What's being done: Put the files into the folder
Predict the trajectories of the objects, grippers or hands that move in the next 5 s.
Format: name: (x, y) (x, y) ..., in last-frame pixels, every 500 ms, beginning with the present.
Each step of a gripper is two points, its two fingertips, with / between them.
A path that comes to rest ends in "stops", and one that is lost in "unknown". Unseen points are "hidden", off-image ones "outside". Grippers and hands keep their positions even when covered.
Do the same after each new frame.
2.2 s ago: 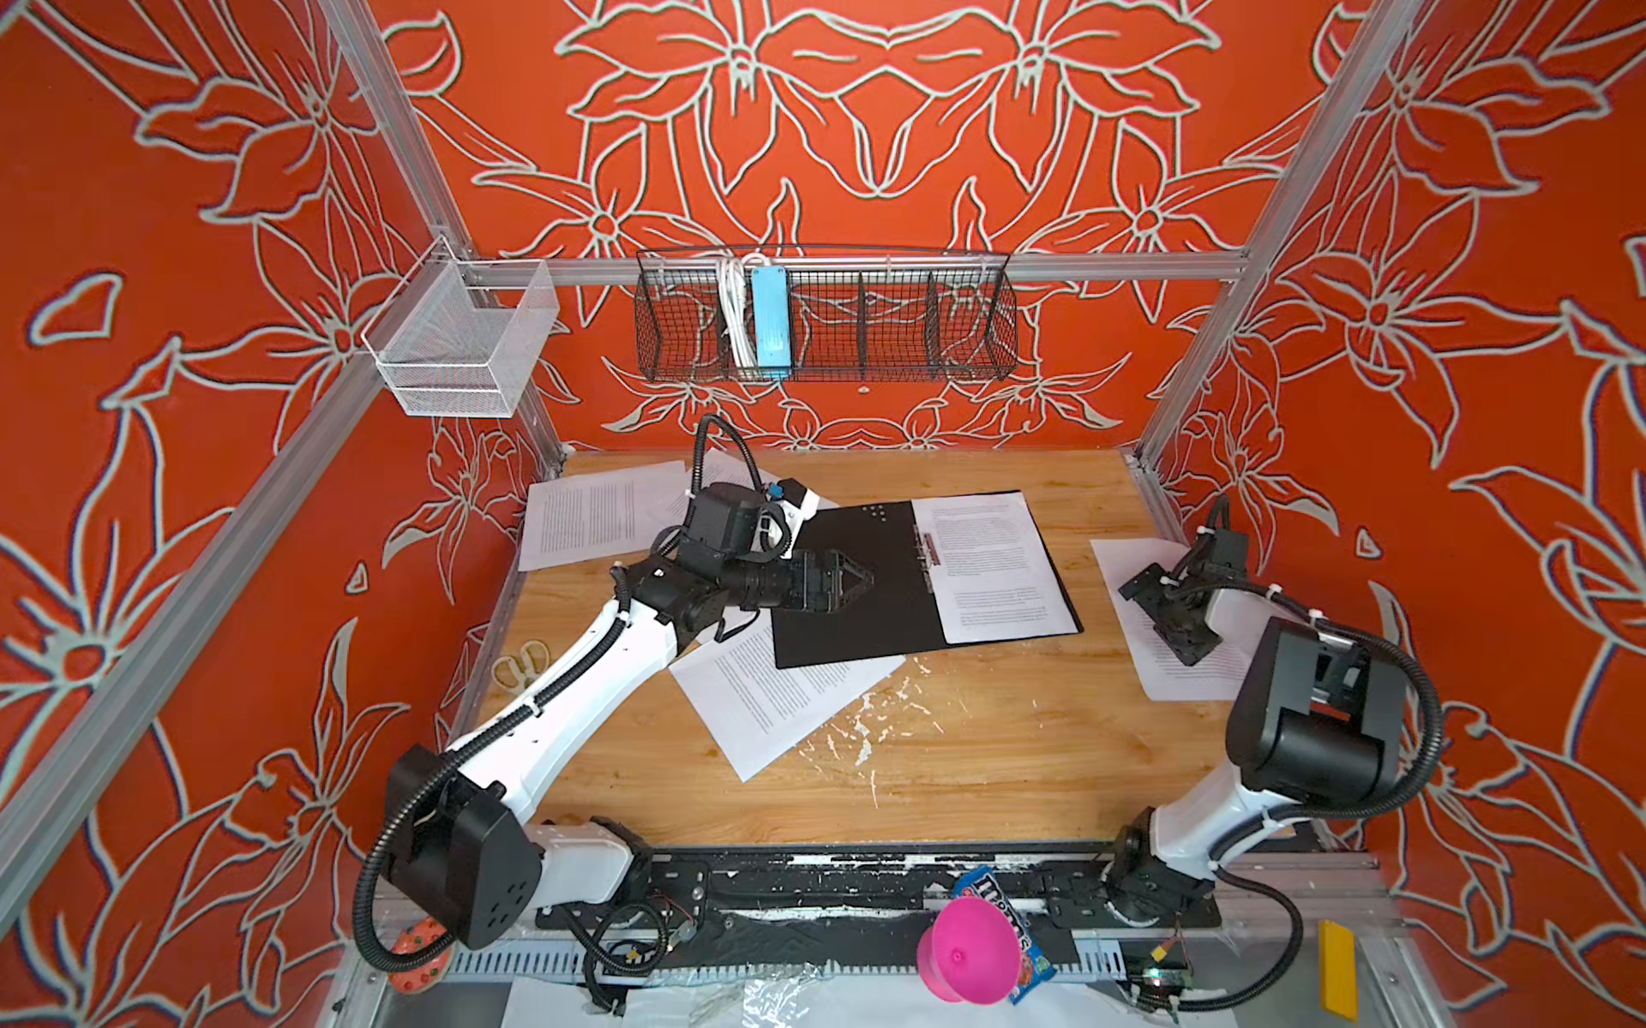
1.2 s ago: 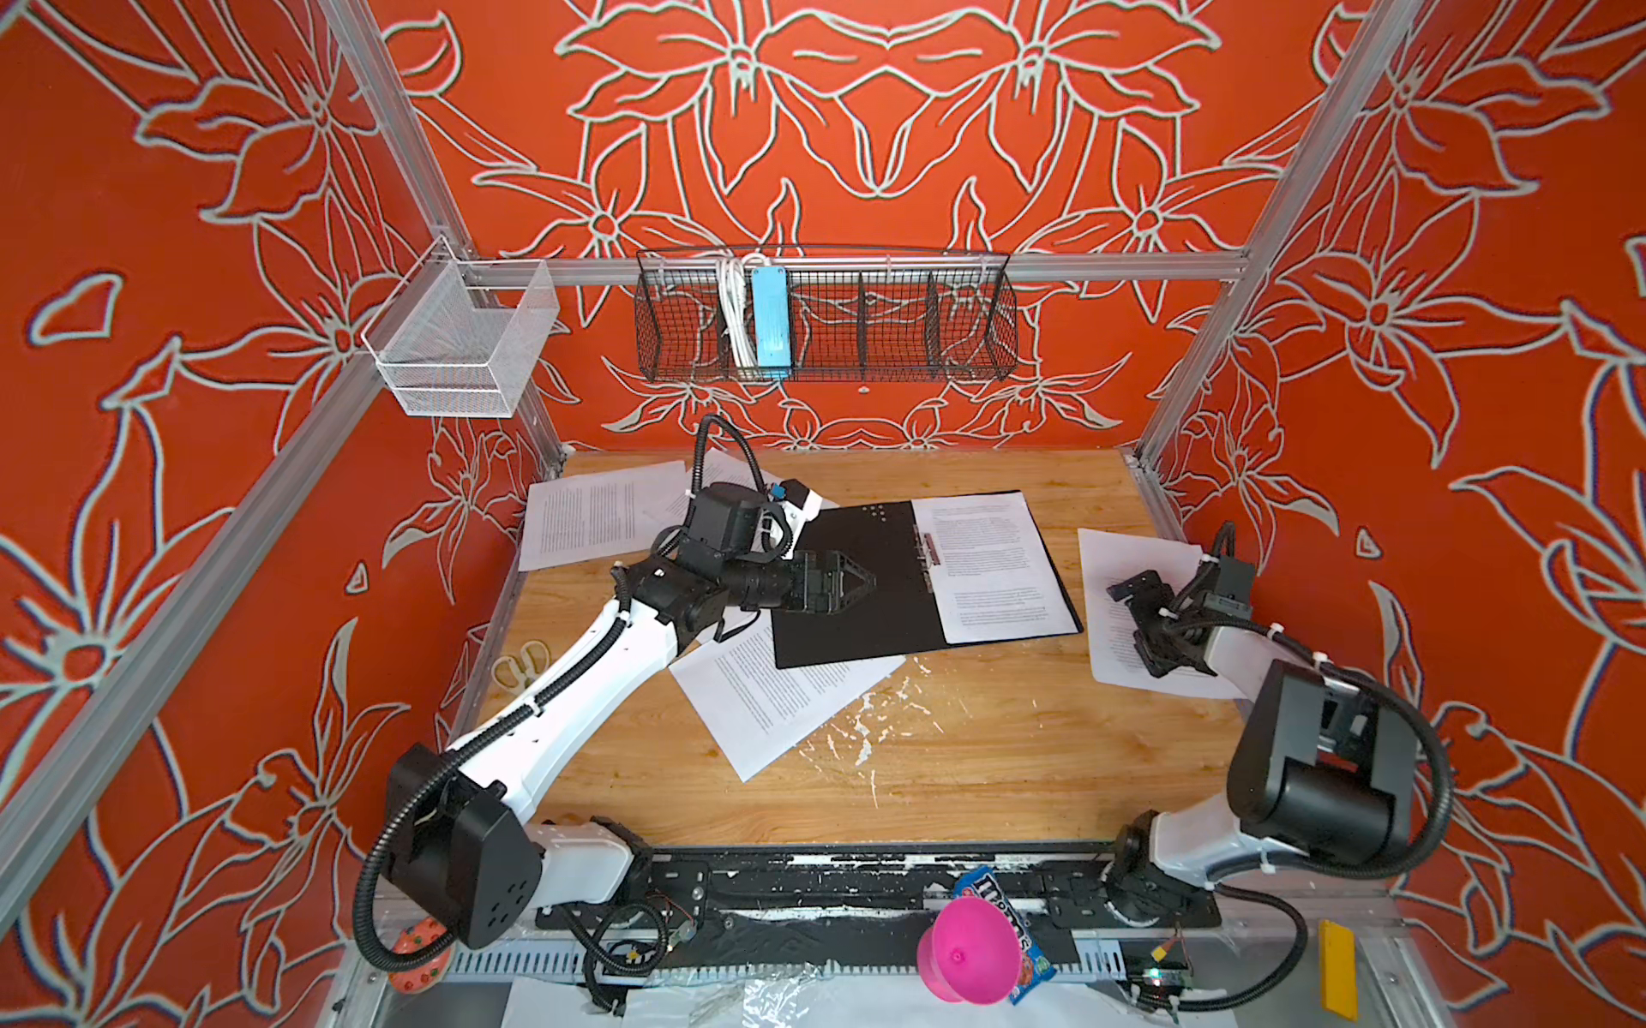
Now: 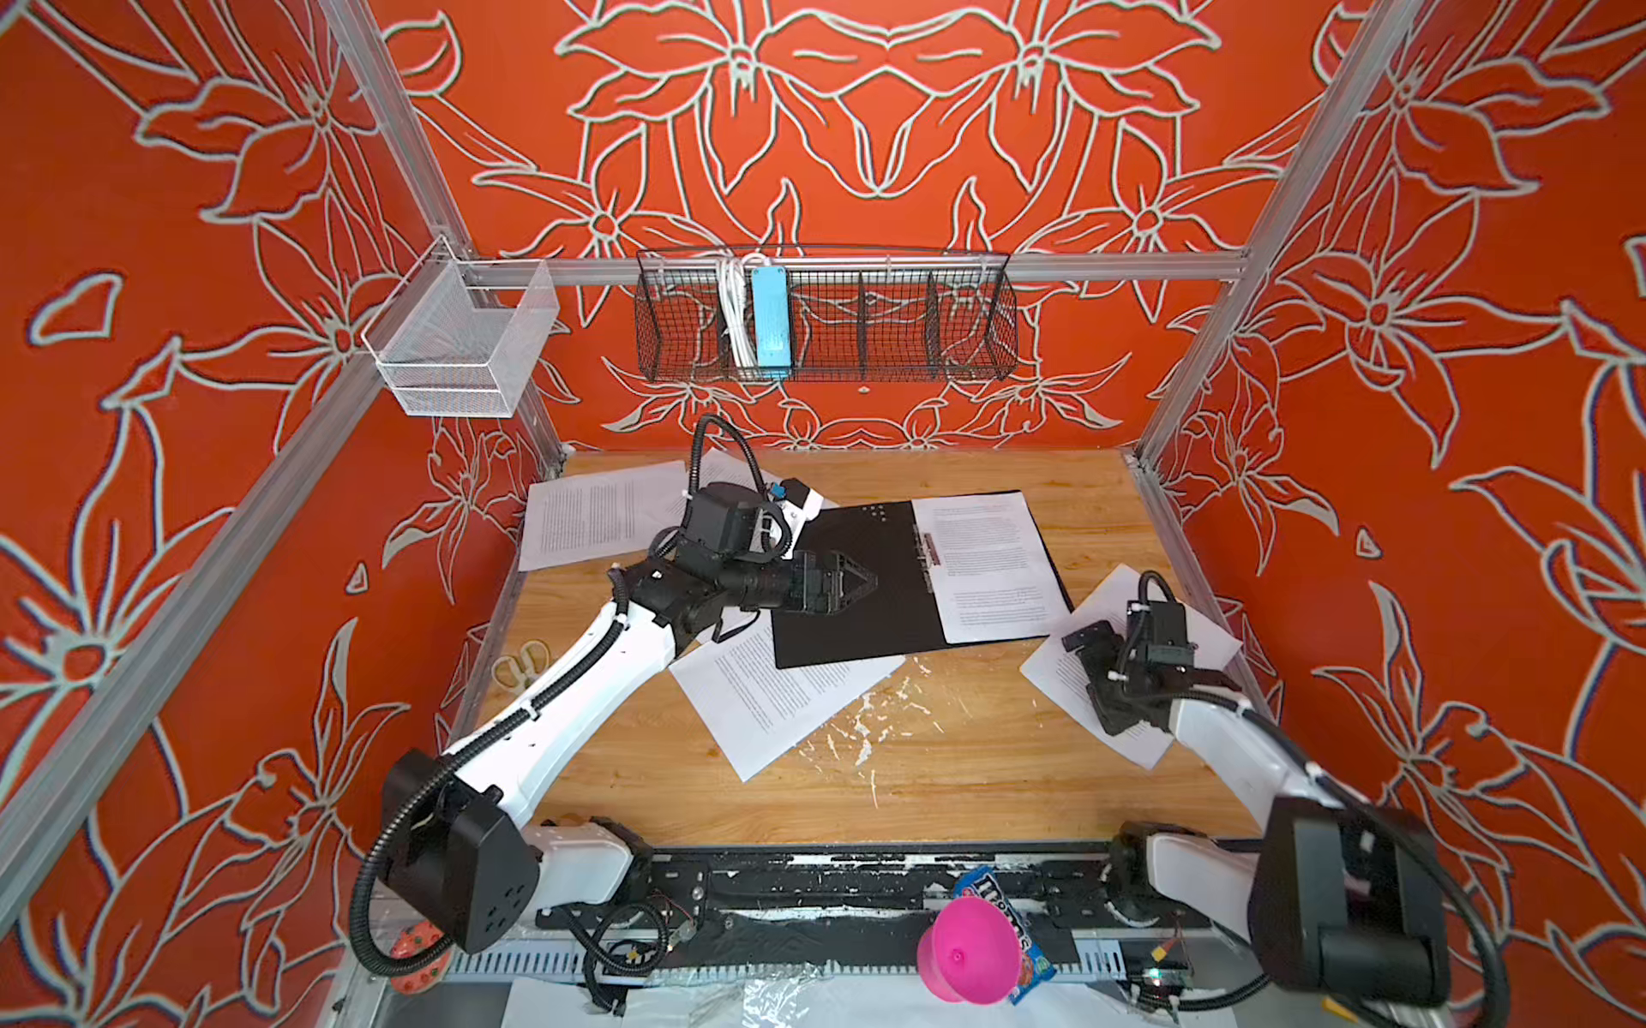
white printed paper sheet: (1132, 666) (1127, 666) (1116, 663) (1099, 667) (1083, 678) (1077, 677) (1049, 668) (1033, 678) (1032, 676) (1028, 668) (997, 631)
robot's left gripper: (829, 579)/(874, 583) (829, 577)/(873, 582) (830, 578)/(874, 583) (831, 580)/(875, 584) (854, 609)/(896, 604) (912, 710)/(956, 703) (928, 720)/(970, 707) (927, 703)/(959, 690) (936, 687)/(949, 680) (948, 665)/(948, 665) (962, 591)/(962, 591)
robot's right gripper: (1070, 642)/(1097, 699) (1109, 642)/(1140, 698) (1090, 637)/(1120, 690) (994, 642)/(1028, 686) (1063, 597)/(1098, 643) (1098, 649)/(1135, 701) (1060, 647)/(1089, 699) (1045, 665)/(1070, 719) (1042, 662)/(1066, 716) (1038, 652)/(1067, 700) (1023, 565)/(1058, 582)

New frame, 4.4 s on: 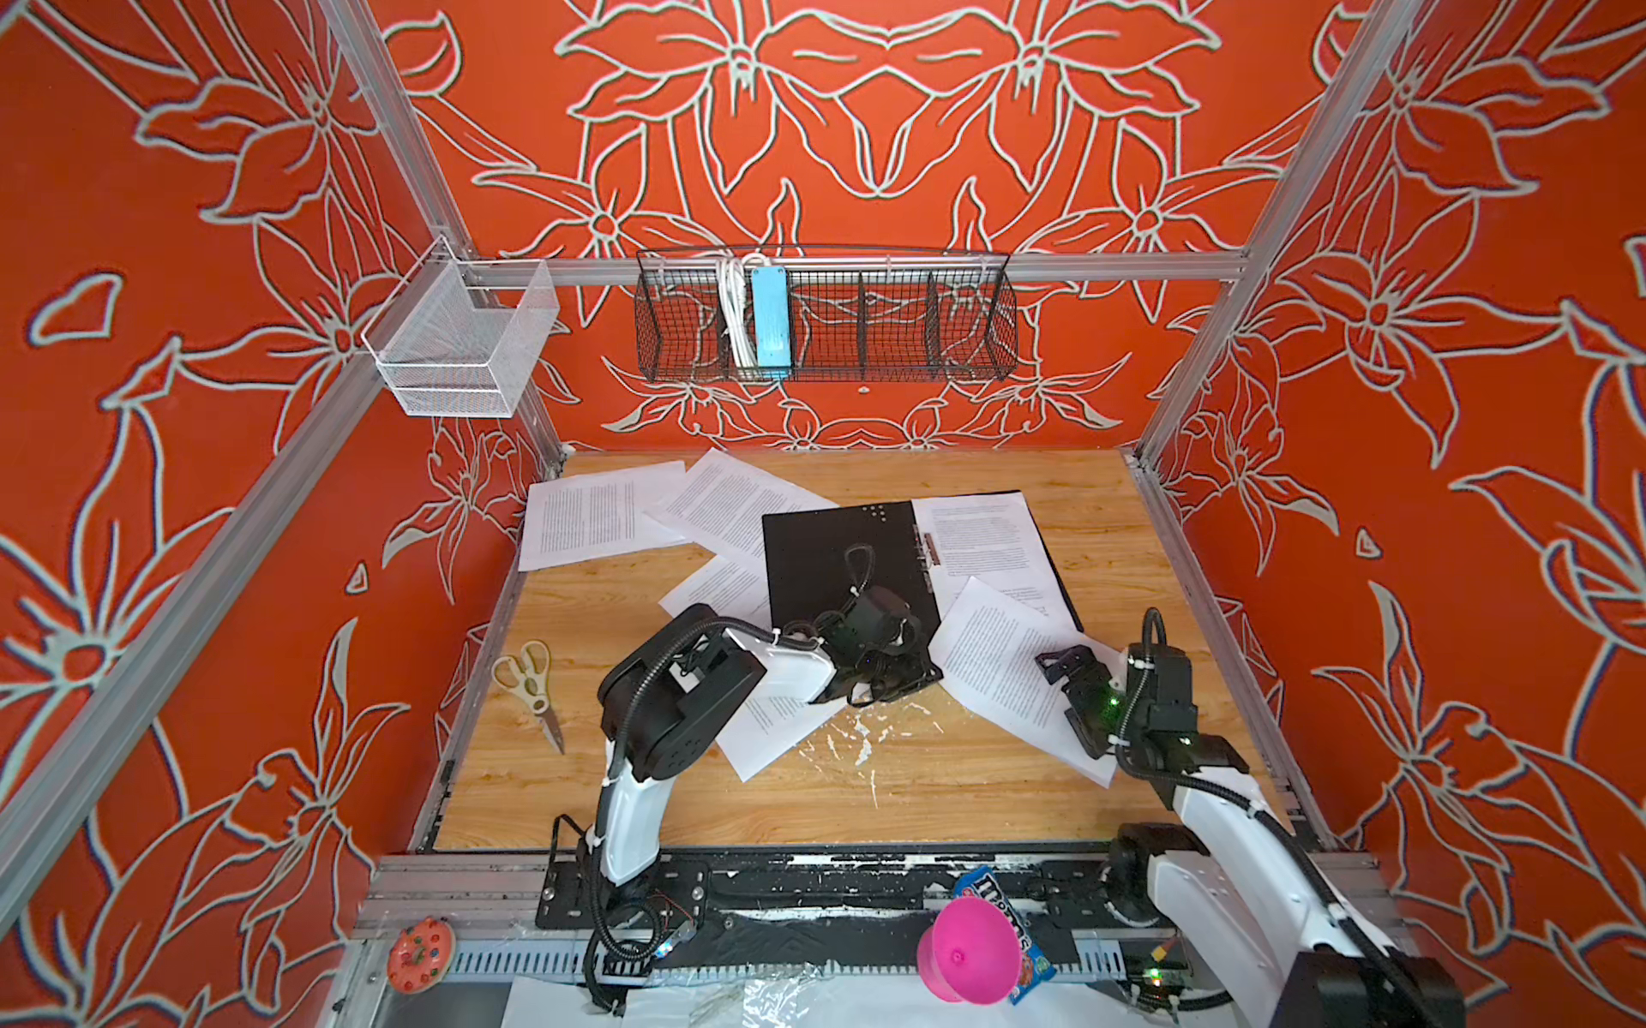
white printed paper sheet: (1034, 676) (1003, 638) (973, 601) (938, 580) (904, 583) (898, 581) (892, 578) (892, 578) (892, 576) (890, 578) (923, 550)
robot's left gripper: (943, 675)/(943, 675) (975, 585)/(975, 586) (905, 579)/(905, 579) (863, 545)/(863, 545) (829, 531)/(829, 531) (823, 530)/(823, 530) (823, 528)/(823, 528) (824, 528)/(824, 528) (825, 527)/(825, 527) (826, 527)/(826, 527) (802, 493)/(848, 507)
robot's right gripper: (1039, 659)/(1066, 709) (1032, 571)/(1066, 595) (1025, 534)/(1062, 541) (989, 535)/(1022, 542) (968, 547)/(997, 560) (945, 560)/(968, 570) (934, 557)/(953, 565) (929, 560)/(943, 567) (926, 555)/(935, 559) (923, 566)/(924, 566) (949, 531)/(949, 531)

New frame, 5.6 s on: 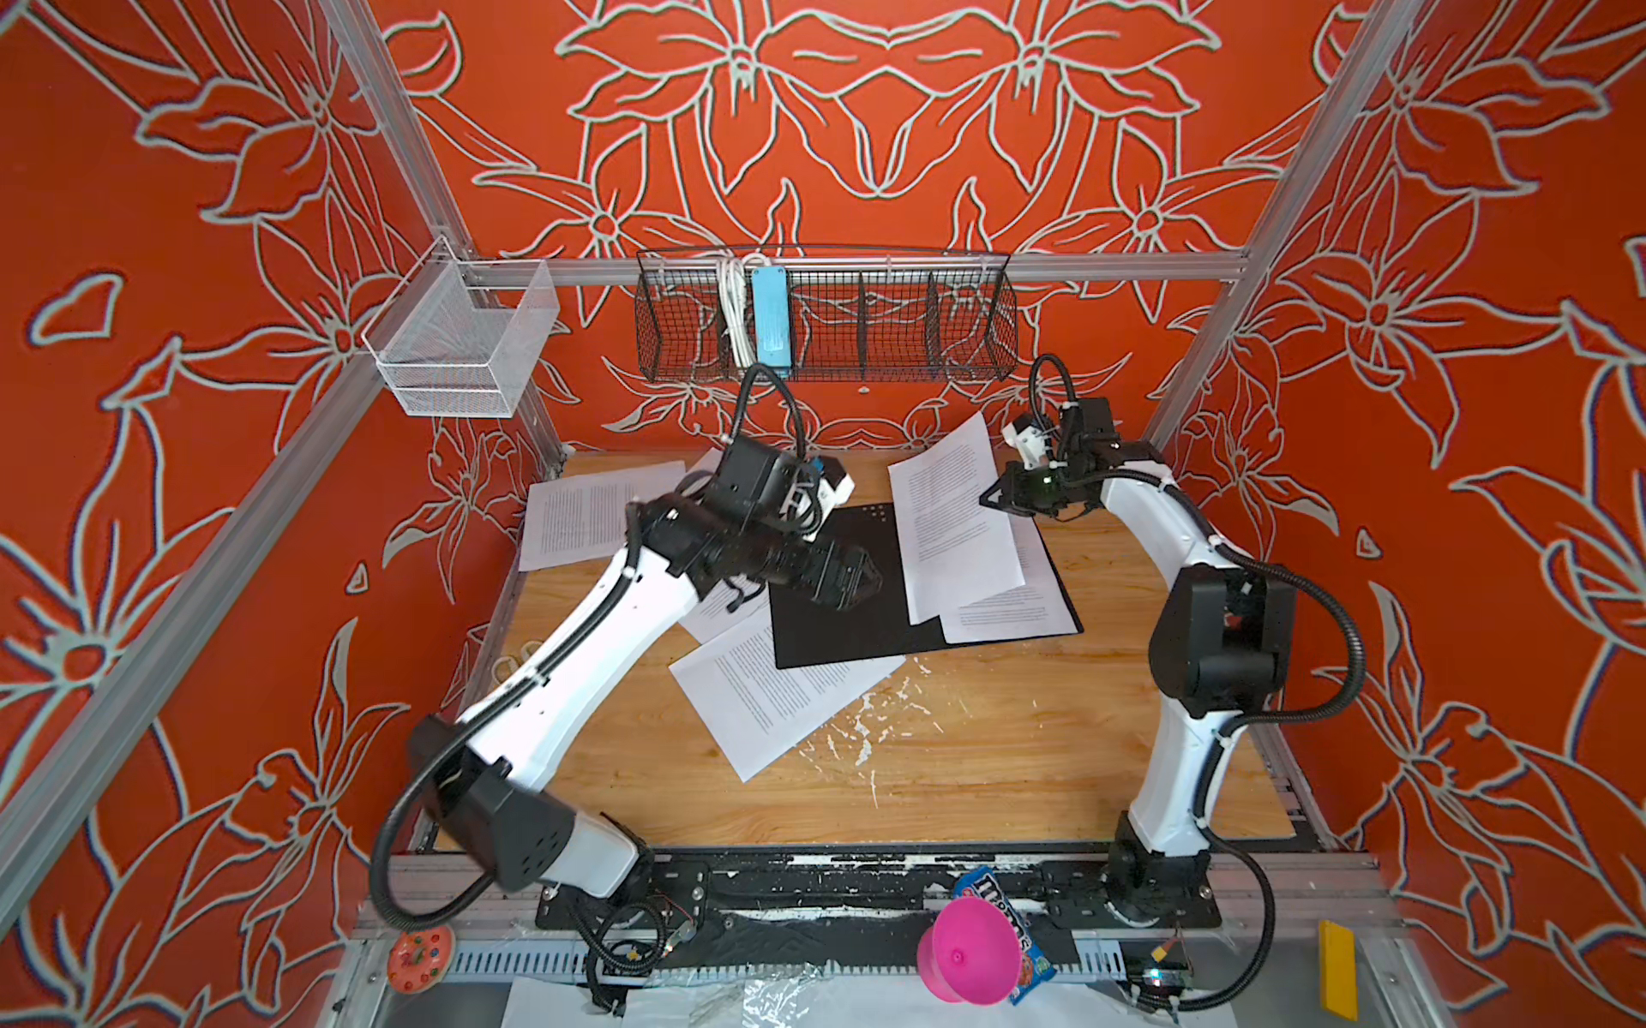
white printed paper sheet: (954, 524) (985, 542) (993, 558) stops
robot's left gripper: (822, 559)/(877, 580) (753, 610)/(806, 641) (766, 603)/(818, 634) stops
robot's right gripper: (980, 499)/(980, 499) (1013, 514)/(1013, 514) (1023, 530)/(1023, 530) (1019, 539)/(1019, 539) (1016, 538)/(1016, 538) (1011, 536)/(1011, 536) (1007, 533)/(1007, 533) (1001, 530)/(1001, 530) (999, 529)/(999, 529) (996, 528)/(1006, 532) (999, 532)/(1015, 537)

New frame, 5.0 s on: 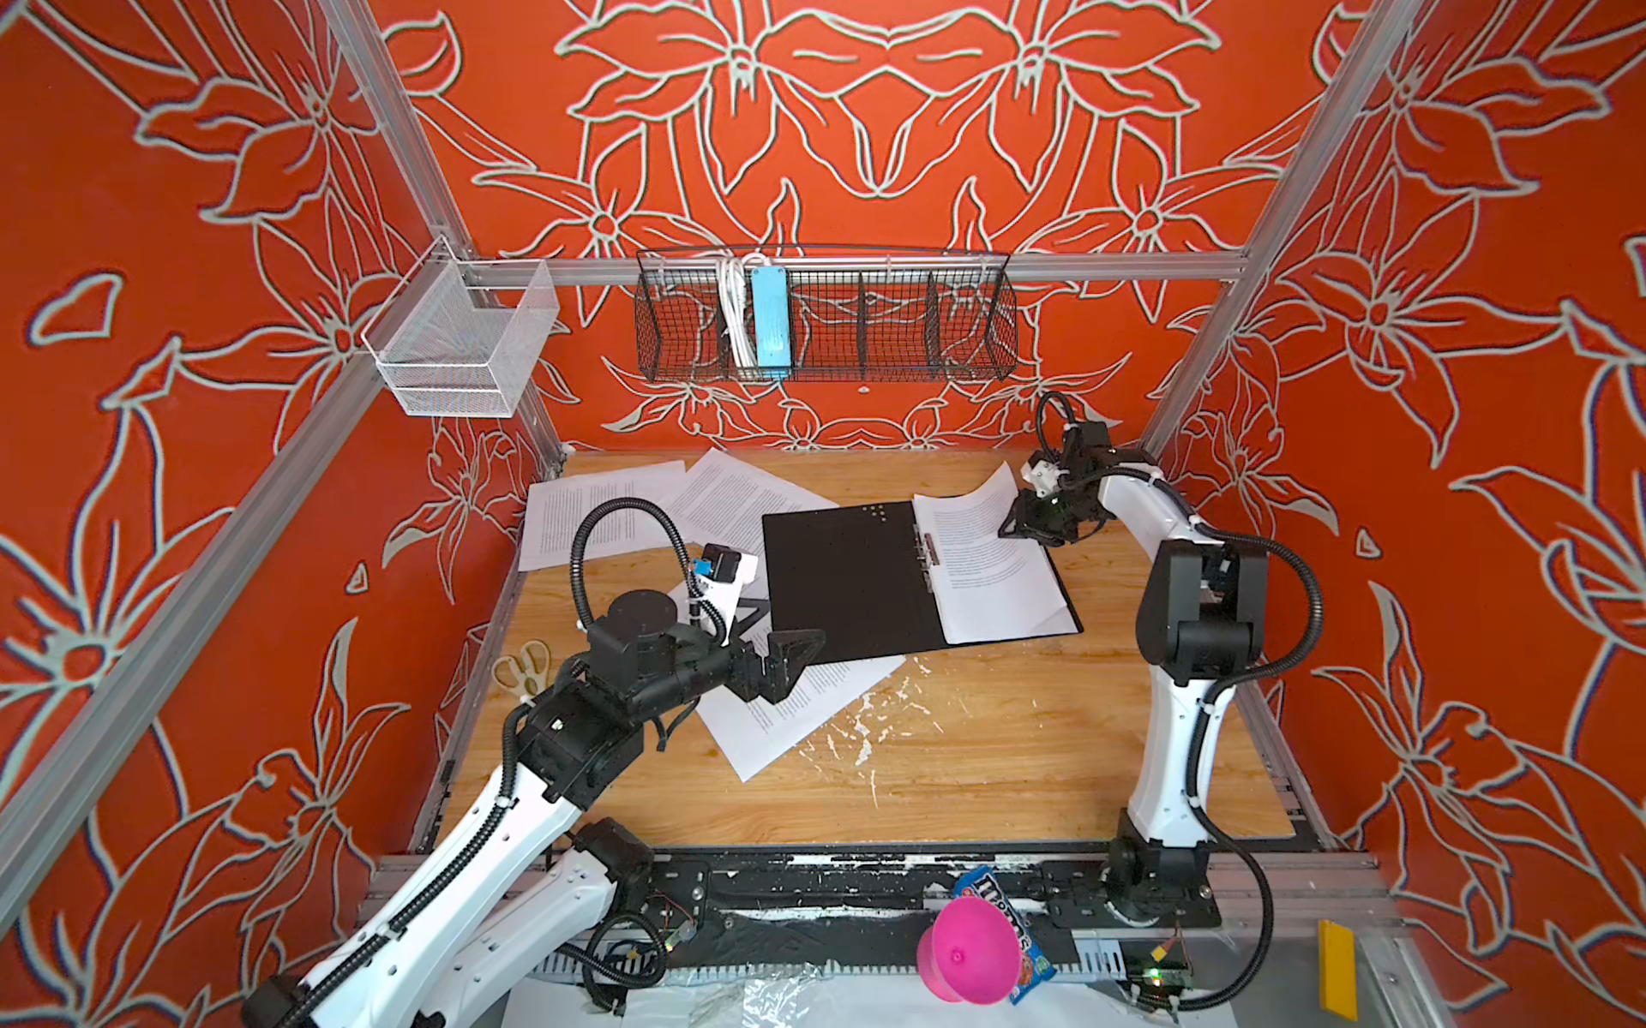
robot's left gripper: (772, 603)/(821, 636) (772, 604)/(821, 636) (770, 602)/(820, 633) (741, 611)/(797, 626) (691, 656)/(747, 639) (668, 645)/(716, 624) (684, 646)/(724, 629) (697, 667)/(734, 647) (719, 684)/(752, 665) (730, 679)/(744, 671) (747, 668)/(747, 668)
robot's right gripper: (999, 532)/(1015, 537) (999, 527)/(1036, 537) (1008, 491)/(1054, 508) (1010, 515)/(1049, 544) (895, 610)/(932, 609) (865, 656)/(896, 649) (860, 656)/(889, 650) (851, 659)/(878, 654) stops

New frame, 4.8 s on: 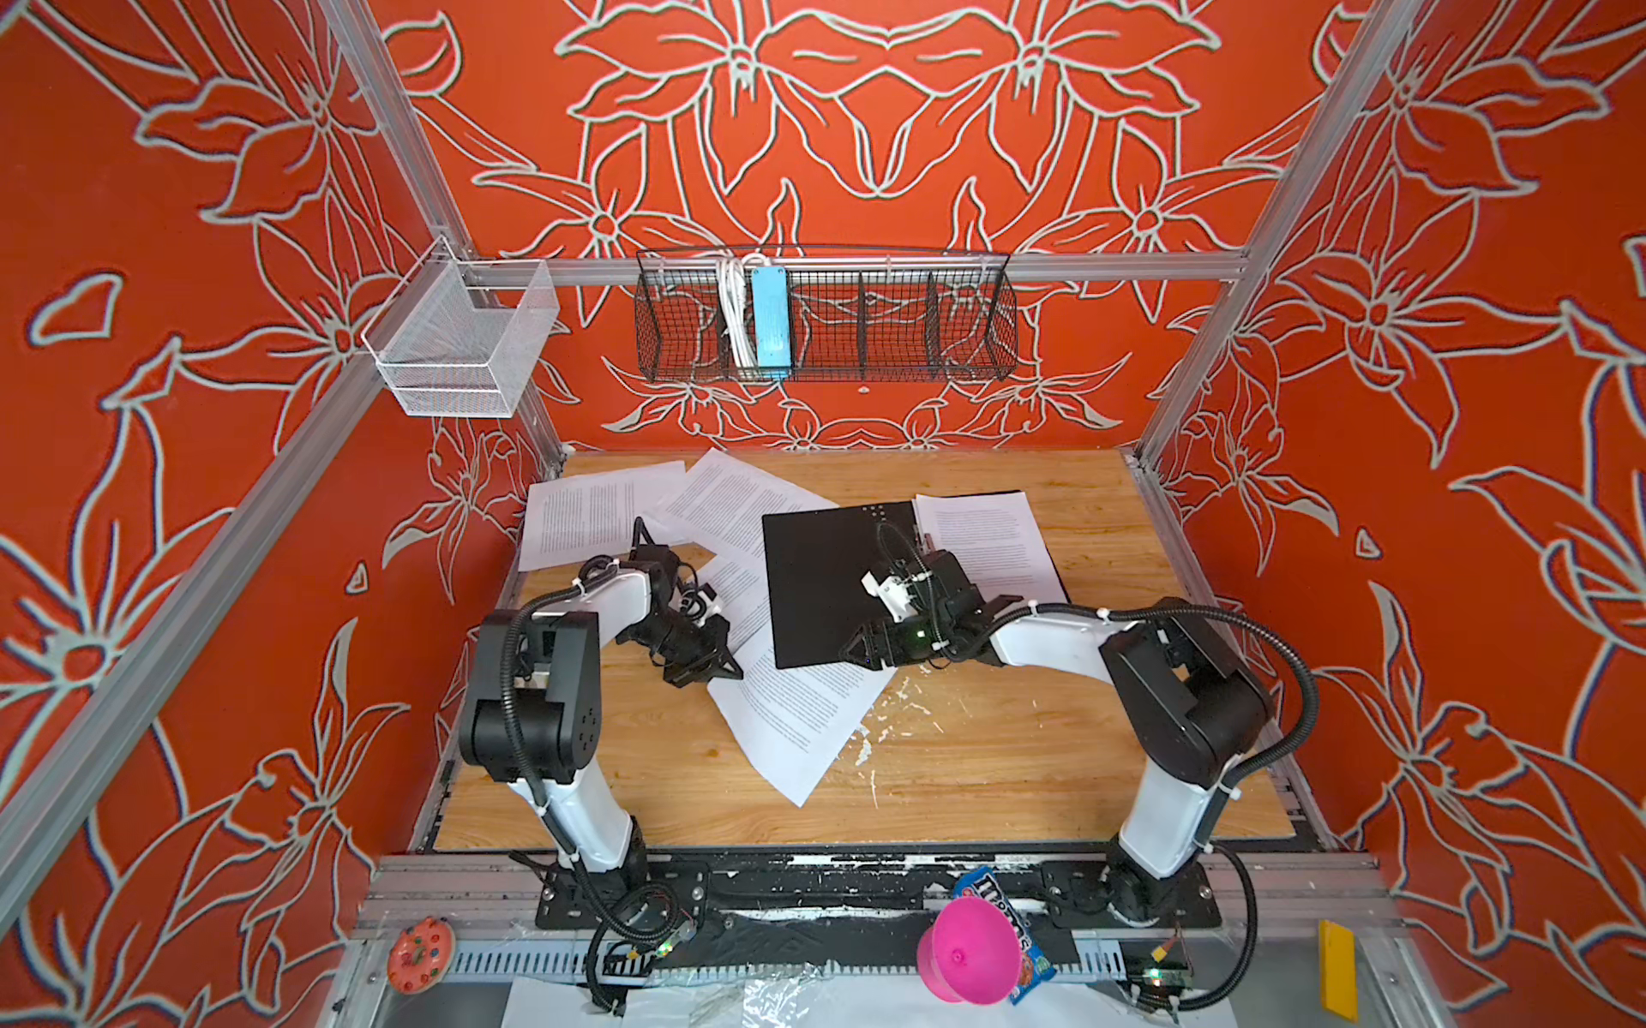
white printed paper sheet: (802, 694) (795, 686) (795, 660) (795, 635) (916, 578) (994, 495) (950, 556) (925, 577) stops
robot's left gripper: (742, 675)/(742, 675) (756, 660)/(756, 660) (739, 640)/(739, 640) (757, 606)/(757, 606) (922, 524)/(922, 524) (998, 495)/(998, 495) (897, 565)/(897, 565) (866, 594)/(866, 594) stops
robot's right gripper: (841, 656)/(867, 653) (846, 645)/(883, 638) (864, 641)/(906, 633) (904, 608)/(953, 606) (961, 594)/(1015, 604) (1002, 593)/(1060, 608) (997, 598)/(1056, 612) (958, 561)/(1008, 575) (939, 577)/(979, 592) (937, 565)/(965, 577) (937, 564)/(952, 571)

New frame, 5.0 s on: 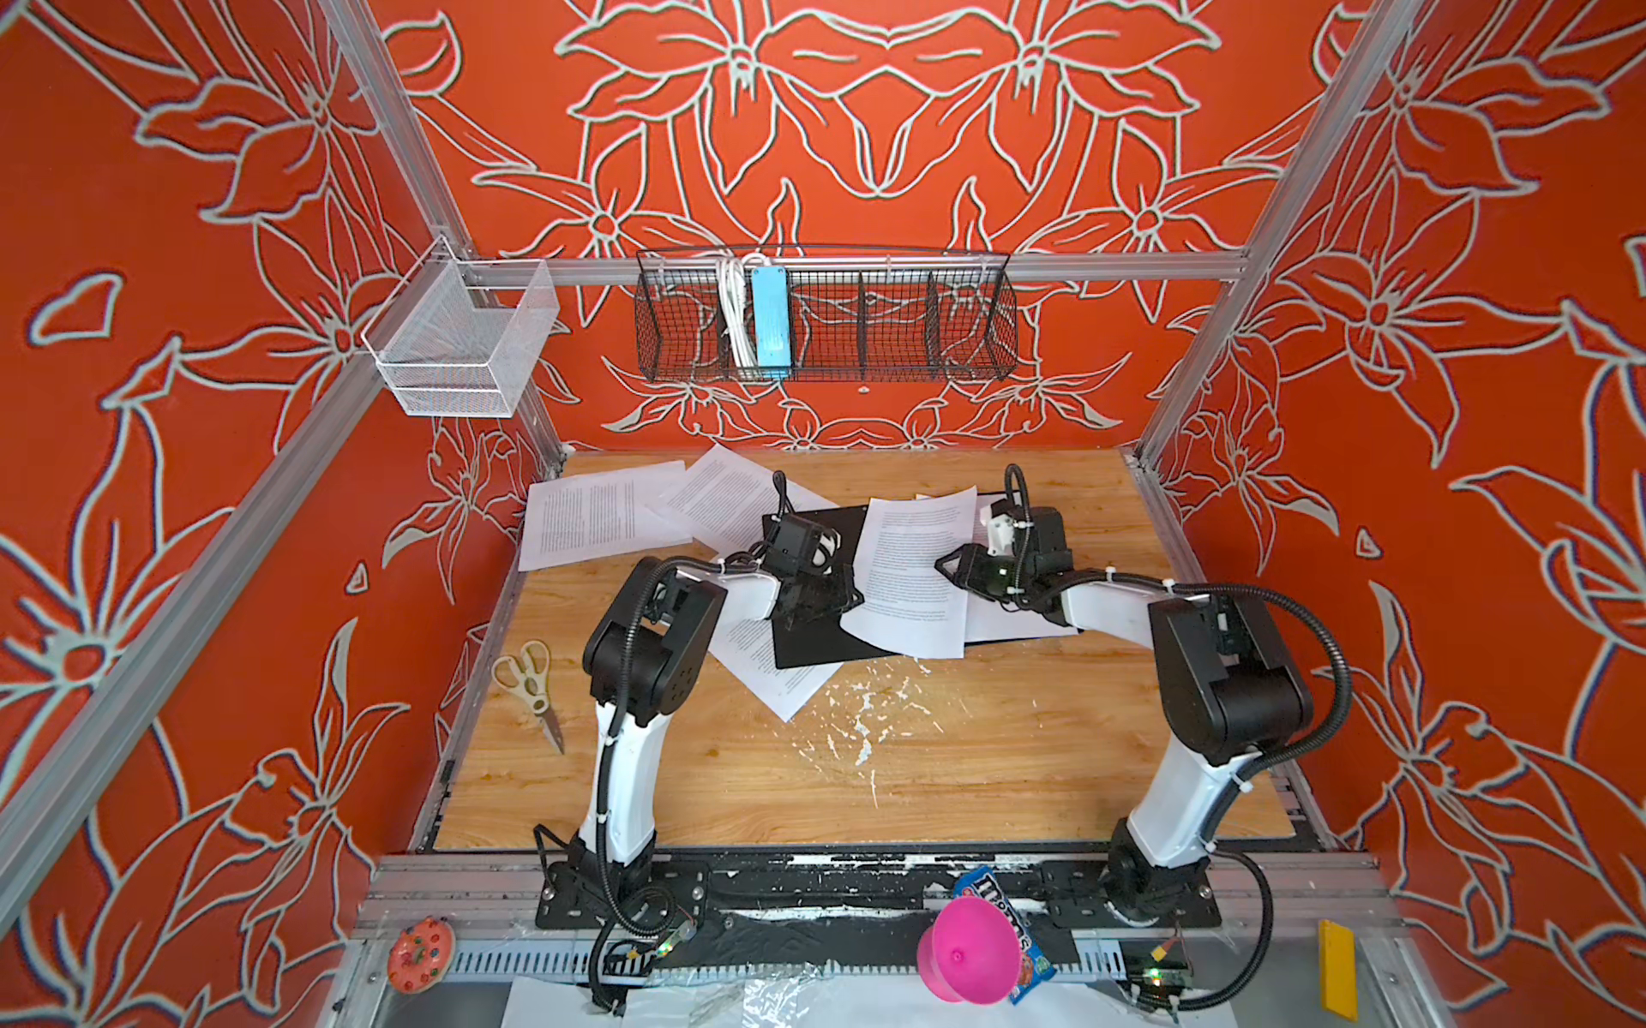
white printed paper sheet: (913, 576) (915, 579) (930, 572) (955, 557) (980, 542) (995, 555) stops
robot's left gripper: (864, 599)/(864, 599) (869, 600)/(869, 600) (868, 607)/(868, 607) (853, 577)/(878, 580) (846, 569)/(885, 585) (845, 570)/(888, 588) (848, 571)/(890, 588) (848, 572)/(890, 589) (848, 573)/(890, 590) (848, 574)/(890, 590) (848, 574)/(884, 571)
robot's right gripper: (937, 564)/(952, 571) (949, 570)/(949, 570) (955, 570)/(955, 570) (967, 541)/(967, 541) (1008, 525)/(1008, 525) (1026, 533)/(1026, 533) (1022, 534)/(1022, 534) (1013, 530)/(1013, 530) (1010, 534)/(1010, 534) (1007, 537)/(1059, 532) (1013, 522)/(1064, 534)

